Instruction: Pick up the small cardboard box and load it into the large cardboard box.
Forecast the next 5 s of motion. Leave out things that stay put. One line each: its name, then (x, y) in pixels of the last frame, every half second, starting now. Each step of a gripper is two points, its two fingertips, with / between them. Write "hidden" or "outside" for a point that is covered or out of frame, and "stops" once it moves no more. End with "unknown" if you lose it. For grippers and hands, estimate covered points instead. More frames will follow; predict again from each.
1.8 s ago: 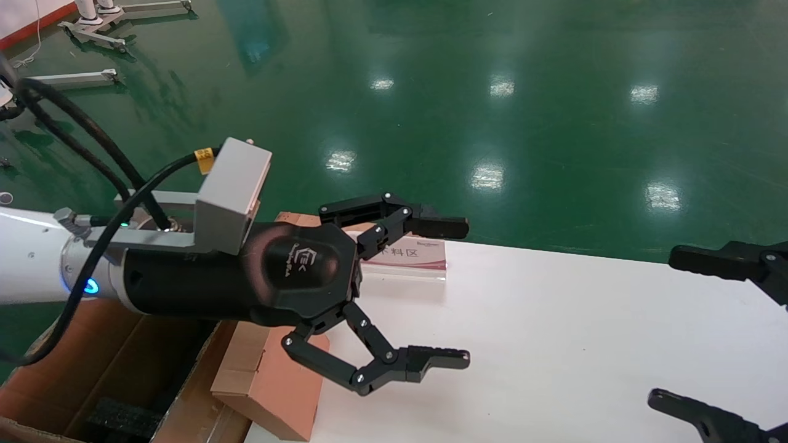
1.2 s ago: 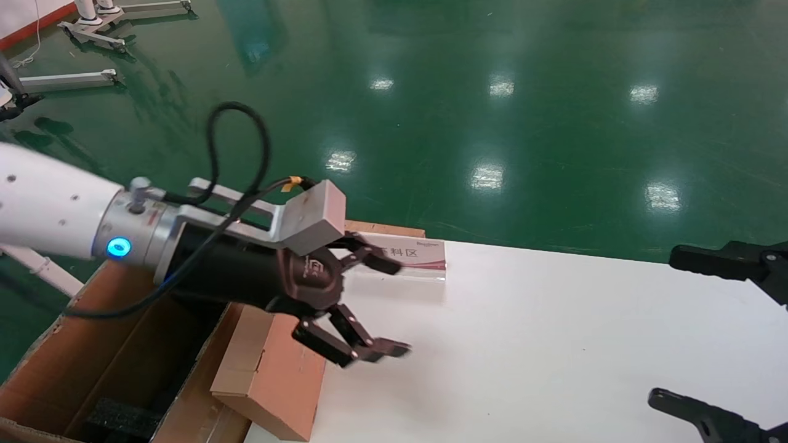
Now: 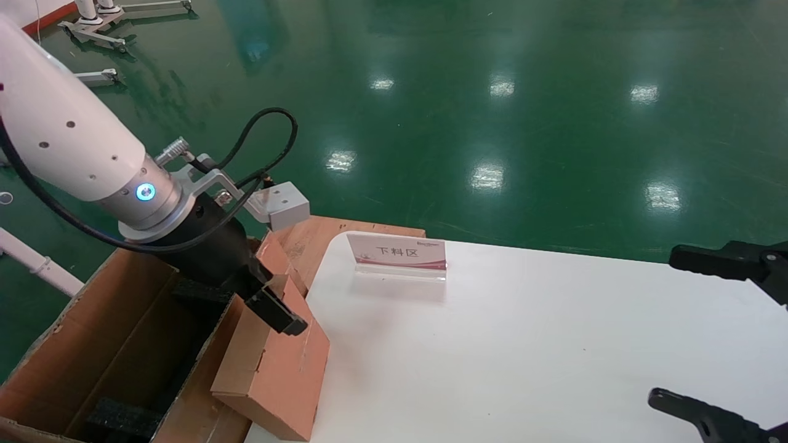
small cardboard box: (272, 357) (272, 357) (272, 357) (272, 357) (272, 357) (274, 356) (269, 325) (251, 249) (234, 172) (123, 175) (62, 299)
robot's left gripper: (303, 324)/(282, 282) (283, 328)/(256, 289) (285, 340)/(259, 301) (287, 355)/(260, 317) (290, 358)/(264, 320) (290, 356)/(265, 321) (287, 351)/(271, 328) (296, 308)/(290, 300) (233, 186)/(229, 182) (127, 186)/(123, 183) (63, 289)/(59, 286)
robot's right gripper: (657, 404)/(671, 255) (657, 404)/(671, 255) (657, 404)/(671, 255) (657, 404)/(671, 255) (657, 403)/(671, 255) (654, 398)/(668, 257) (640, 374)/(652, 269) (630, 336)/(635, 294) (629, 319)/(630, 309) stops

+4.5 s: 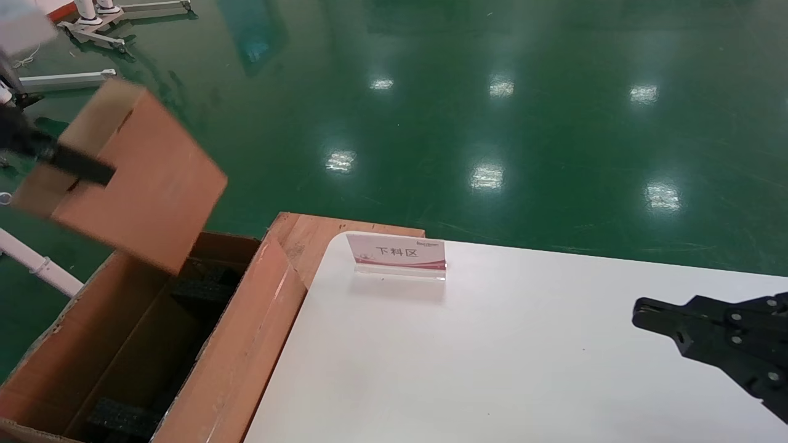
small cardboard box: (123, 175) (62, 299) (71, 338) (97, 327) (91, 335) (97, 332) (103, 329) (106, 330) (97, 333) (101, 335) (166, 358)
robot's left gripper: (127, 186)/(123, 183) (63, 289)/(59, 286) (72, 326)/(69, 324) (100, 323)/(97, 321) (100, 325)/(97, 323) (109, 319)/(106, 317) (106, 304)/(103, 302) (100, 320)/(97, 318) (94, 328)/(90, 326) (97, 330)/(86, 324) (104, 331)/(79, 317)
robot's right gripper: (629, 318)/(630, 311) (629, 318)/(630, 310) (629, 327)/(632, 302) (634, 356)/(643, 280) (649, 391)/(663, 260) (657, 403)/(670, 255) stops

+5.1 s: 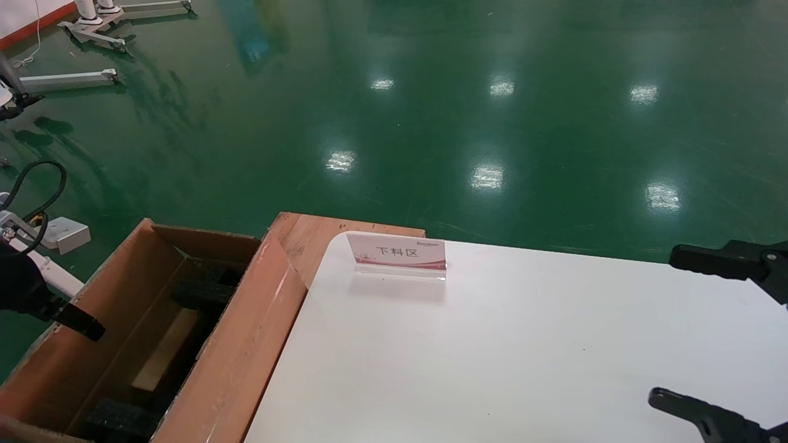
robot's left gripper: (109, 327)/(81, 312) (160, 274)/(132, 249) (214, 235)/(192, 204) (295, 254)/(280, 216) (390, 294)/(383, 242) (456, 334)/(456, 259) (472, 358)/(475, 254) (456, 362)/(459, 246) stops

